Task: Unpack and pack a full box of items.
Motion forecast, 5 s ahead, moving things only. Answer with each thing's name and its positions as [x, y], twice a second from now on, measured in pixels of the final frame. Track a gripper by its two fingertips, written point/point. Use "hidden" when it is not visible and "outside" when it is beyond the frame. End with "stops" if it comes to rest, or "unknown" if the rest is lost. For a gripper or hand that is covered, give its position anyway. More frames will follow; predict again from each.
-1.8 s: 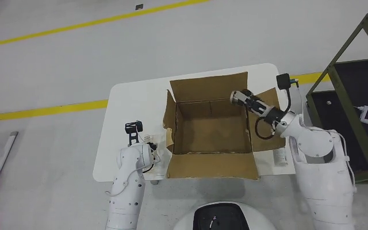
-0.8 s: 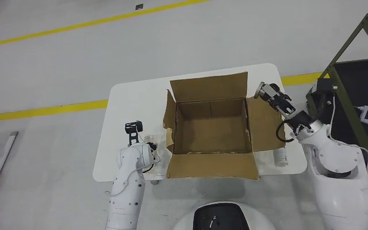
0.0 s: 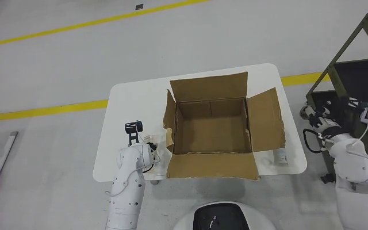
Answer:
round metal flange: [305, 112] [293, 126] [291, 138] [290, 141] stops
clear water bottle with blue label: [148, 152] [148, 152] [148, 152] [148, 152] [148, 152] [148, 152] [148, 152] [148, 152] [147, 152] [146, 152] [136, 144]
robot's left gripper: [128, 150]/[158, 144] [128, 150]/[158, 144] [128, 150]/[158, 144] [128, 150]/[158, 144] [128, 150]/[158, 144] [128, 150]/[158, 144] [128, 150]/[159, 144] [119, 155]/[150, 151] [126, 156]/[155, 154] [133, 154]/[154, 154] [129, 143]/[142, 142]
robot's right gripper: [310, 109]/[312, 109] [295, 123]/[298, 123] [292, 135]/[295, 135] [289, 137]/[292, 137] [283, 139]/[296, 137] [298, 103]/[311, 102] [310, 85]/[311, 85] [304, 90]/[304, 90] [300, 92]/[300, 92] [297, 92]/[297, 92] [299, 86]/[299, 86]

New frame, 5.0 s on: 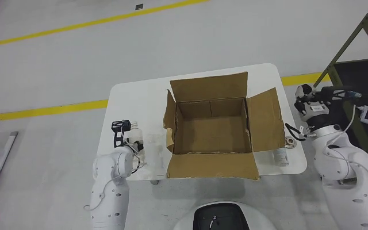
clear water bottle with blue label: [136, 144] [153, 123] [171, 102] [182, 99] [194, 113] [198, 126] [194, 132] [197, 135] [210, 134] [217, 132] [217, 132]
robot's left gripper: [129, 143]/[142, 142] [122, 104]/[136, 100] [164, 97]/[177, 96] [169, 99]/[182, 99] [201, 115]/[214, 115] [190, 129]/[202, 126] [187, 134]/[199, 131] [181, 136]/[205, 130] [180, 121]/[213, 120] [161, 111]/[196, 108] [139, 112]/[173, 103]
robot's right gripper: [299, 86]/[299, 86] [293, 87]/[294, 87] [294, 88]/[295, 88] [285, 90]/[285, 90] [275, 94]/[275, 94] [263, 97]/[264, 97] [247, 108]/[247, 108] [247, 109]/[247, 109] [279, 96]/[279, 96] [322, 108]/[323, 108] [310, 118]/[311, 118]

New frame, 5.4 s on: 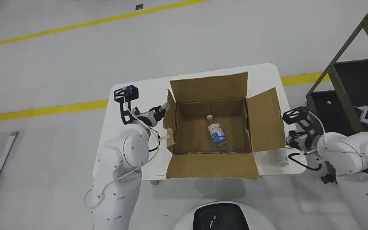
white spray bottle: [279, 152] [279, 152] [279, 152] [279, 152] [279, 152] [279, 152] [285, 139] [290, 124] [285, 111] [251, 121] [220, 128]
robot's left gripper: [137, 113]/[171, 103] [137, 113]/[171, 103] [137, 113]/[171, 103] [137, 113]/[171, 103] [137, 113]/[171, 103] [137, 113]/[171, 103] [137, 113]/[171, 103] [137, 113]/[171, 103] [137, 113]/[171, 103] [137, 114]/[170, 104] [127, 117]/[161, 107]
robot's right gripper: [289, 138]/[290, 138] [274, 147]/[305, 136] [276, 141]/[310, 137] [279, 143]/[307, 141] [276, 147]/[291, 145] [274, 149]/[286, 148] [275, 149]/[284, 148] [307, 108]/[311, 111] [273, 111]/[274, 110] [220, 126]/[226, 124] [218, 128]/[224, 126]

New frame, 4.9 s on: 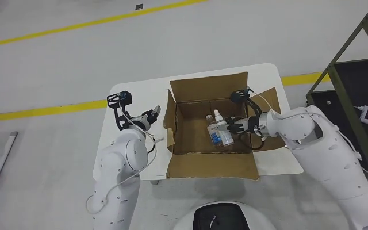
white spray bottle: [224, 128] [203, 129] [195, 133] [188, 133] stops
robot's right gripper: [218, 128]/[224, 126] [199, 129]/[206, 128] [184, 129]/[201, 127] [193, 119]/[215, 116] [218, 125]/[218, 125] [208, 134]/[208, 134] [216, 108]/[216, 108] [299, 105]/[299, 105] [306, 143]/[307, 143] [299, 145]/[299, 145] [284, 139]/[303, 137]

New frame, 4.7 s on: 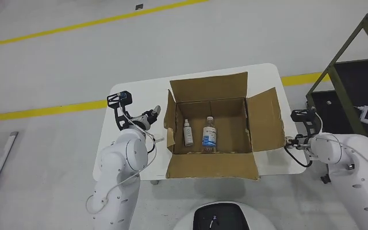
round metal flange: [290, 142] [290, 142] [290, 142] [290, 142] [290, 142] [292, 132] [296, 119] [299, 106] [259, 116] [229, 132] [221, 141]
robot's right gripper: [292, 142]/[299, 142] [283, 140]/[302, 138] [281, 142]/[299, 140] [284, 142]/[293, 142] [282, 142]/[295, 141] [283, 142]/[295, 141] [286, 141]/[291, 141] [298, 106]/[301, 107] [255, 114]/[256, 114] [222, 134]/[226, 133] [217, 138]/[228, 134]

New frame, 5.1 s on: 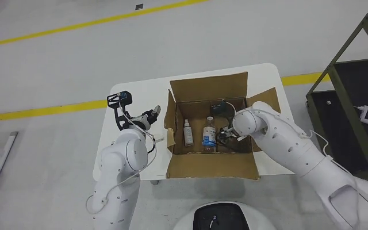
robot's left gripper: [127, 117]/[161, 107] [127, 117]/[161, 107] [127, 117]/[161, 107] [127, 117]/[161, 107] [127, 117]/[161, 107] [127, 117]/[161, 107] [129, 115]/[163, 108] [165, 111]/[167, 111] [186, 120]/[186, 120] [183, 121]/[185, 121] [146, 115]/[179, 122]
robot's right gripper: [215, 138]/[230, 132] [237, 103]/[237, 103] [256, 100]/[256, 99] [304, 73]/[304, 73] [276, 103]/[276, 103] [236, 121]/[237, 121] [232, 124]/[232, 124] [261, 85]/[261, 85] [252, 74]/[252, 74] [242, 76]/[242, 76] [236, 90]/[236, 90]

